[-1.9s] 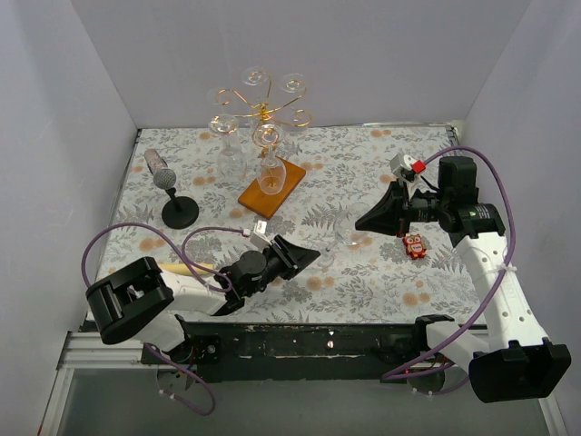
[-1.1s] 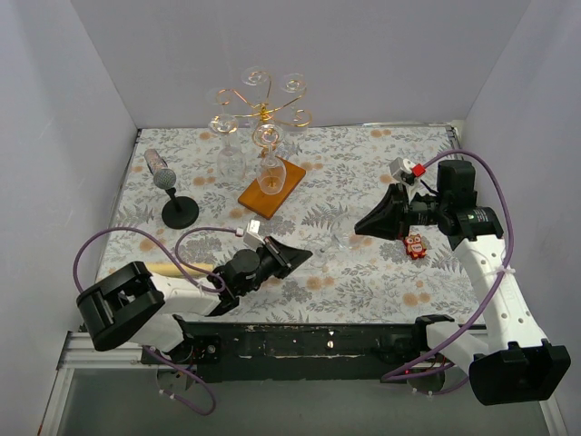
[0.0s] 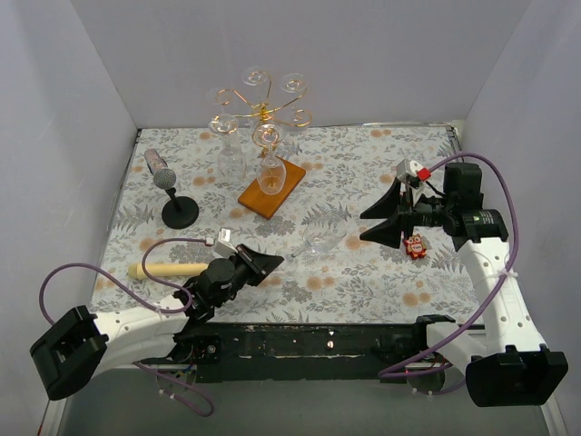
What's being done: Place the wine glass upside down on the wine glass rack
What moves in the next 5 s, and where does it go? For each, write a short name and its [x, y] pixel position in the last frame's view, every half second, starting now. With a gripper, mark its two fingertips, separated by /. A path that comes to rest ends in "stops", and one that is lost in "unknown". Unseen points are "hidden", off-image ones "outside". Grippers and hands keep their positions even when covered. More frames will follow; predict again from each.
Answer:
clear wine glass: [319, 241] [314, 247] [317, 248] [320, 249] [322, 243] [322, 230] [326, 207] [334, 178] [340, 153] [328, 140] [324, 138]
robot's left gripper: [281, 258]/[281, 257] [270, 256]/[271, 255] [265, 240]/[266, 240] [274, 221]/[275, 221] [283, 202]/[284, 204] [291, 185]/[292, 187] [298, 165]/[299, 166] [316, 132]/[317, 134] [325, 113]/[325, 114] [310, 99]/[311, 100] [308, 99]/[308, 101]
robot's right gripper: [359, 234]/[360, 215] [380, 215]/[385, 196] [389, 206]/[394, 187] [389, 206]/[393, 188] [389, 205]/[393, 187] [388, 205]/[392, 187] [395, 190]/[401, 174] [404, 184]/[412, 168] [404, 199]/[410, 186] [400, 212]/[406, 200] [396, 220]/[402, 209]

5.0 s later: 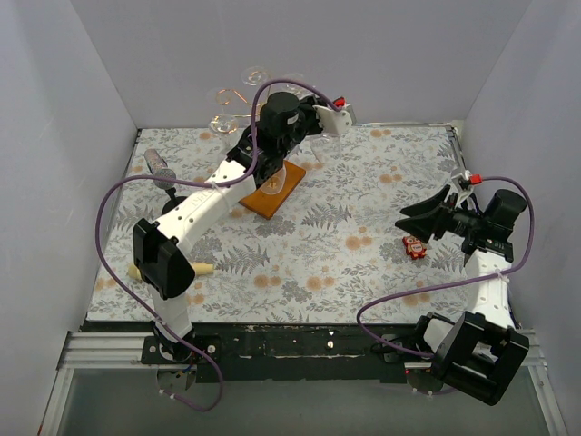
clear wine glass: [324, 138] [318, 139] [315, 141] [313, 140] [310, 140] [309, 141] [311, 143] [316, 146] [319, 144] [316, 144] [309, 144]
robot's left gripper: [308, 99]/[308, 100] [303, 99]/[303, 100] [301, 104]/[301, 105] [298, 101]/[299, 102] [294, 100]/[295, 102] [290, 101]/[291, 103] [292, 104]/[293, 106] [301, 111]/[302, 112] [303, 107]/[304, 108] stops

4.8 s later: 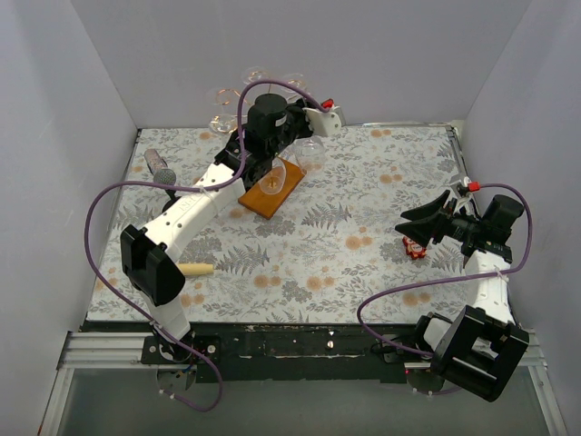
robot's left gripper: [301, 102]/[303, 106] [301, 102]/[303, 109] [299, 99]/[305, 112] [296, 97]/[304, 114] [294, 99]/[303, 117] [294, 99]/[303, 117] [294, 99]/[304, 118] [294, 99]/[305, 119] [292, 96]/[304, 117] [283, 89]/[308, 118] [220, 109]/[261, 134]

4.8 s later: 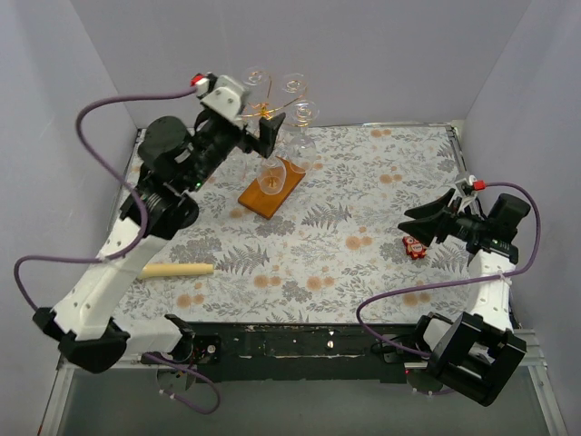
robot's left gripper: [245, 86]/[285, 113] [197, 162]/[233, 180] [200, 220]/[228, 226] [204, 237]/[233, 233] [205, 237]/[236, 231] [195, 236]/[224, 225] [191, 235]/[217, 222] stops
robot's right gripper: [399, 223]/[406, 211] [404, 218]/[414, 204] [412, 216]/[429, 203] [418, 210]/[444, 200] [418, 209]/[443, 200] [419, 207]/[444, 199] [421, 208]/[447, 200] [426, 207]/[456, 200] [433, 205]/[465, 203] [436, 206]/[468, 206] [436, 206]/[468, 206]

